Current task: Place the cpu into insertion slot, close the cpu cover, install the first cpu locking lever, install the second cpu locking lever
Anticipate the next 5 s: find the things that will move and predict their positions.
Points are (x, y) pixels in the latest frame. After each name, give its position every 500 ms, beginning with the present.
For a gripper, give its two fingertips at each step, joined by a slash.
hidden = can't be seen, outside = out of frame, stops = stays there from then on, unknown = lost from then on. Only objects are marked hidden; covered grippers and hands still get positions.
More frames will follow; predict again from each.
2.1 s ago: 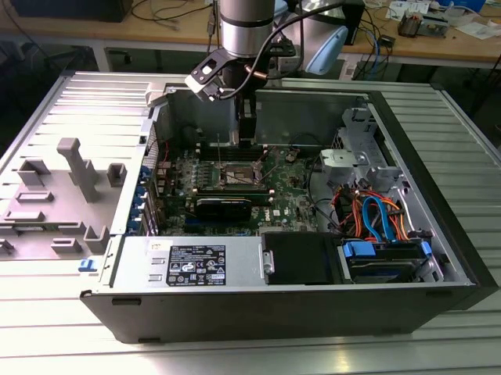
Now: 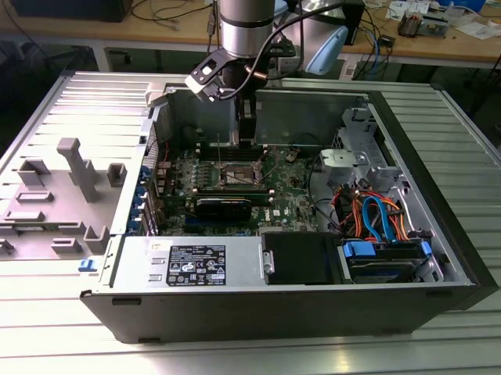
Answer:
square silver CPU: (243, 141) (243, 141) (243, 142) (243, 144) (242, 145) (242, 146) (242, 147) (241, 151) (241, 155) (240, 159) (240, 163)
gripper: (245, 147)/(243, 132) (245, 147)/(243, 132) (245, 148)/(243, 133) (245, 151)/(243, 136) (245, 152)/(243, 137) (244, 154)/(243, 139) (244, 155)/(242, 141) (243, 157)/(242, 142) (243, 162)/(241, 147) (242, 167)/(241, 152) (242, 171)/(240, 156)

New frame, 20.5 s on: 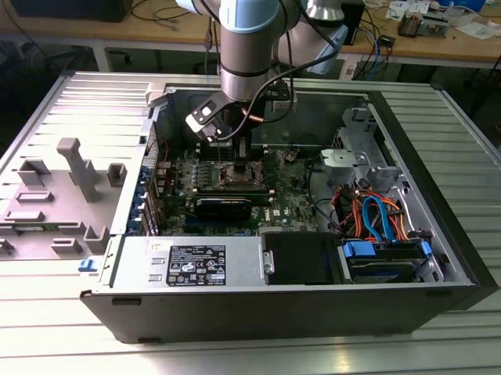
gripper: (240, 171)/(240, 168) (240, 170)/(240, 169) (240, 170)/(240, 169) (240, 170)/(240, 169) (240, 169)/(240, 169) (240, 168)/(240, 168) (243, 168)/(243, 168) (243, 166)/(243, 165) (244, 166)/(244, 165) (247, 165)/(247, 165) (248, 162)/(248, 162)

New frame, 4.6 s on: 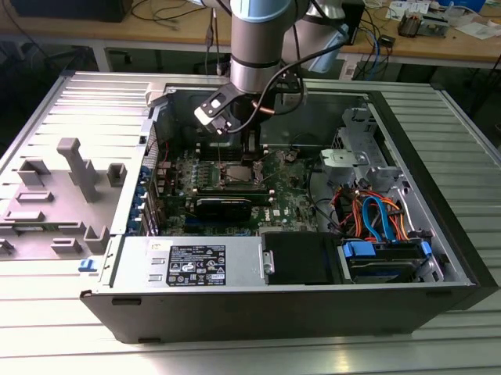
gripper: (248, 165)/(248, 165) (248, 162)/(248, 161) (251, 161)/(251, 161) (253, 160)/(253, 160) (255, 157)/(255, 156) (261, 157)/(261, 157) (264, 155)/(264, 155) (267, 154)/(267, 153) (272, 153)/(272, 153) (276, 153)/(276, 153) (281, 153)/(281, 153)

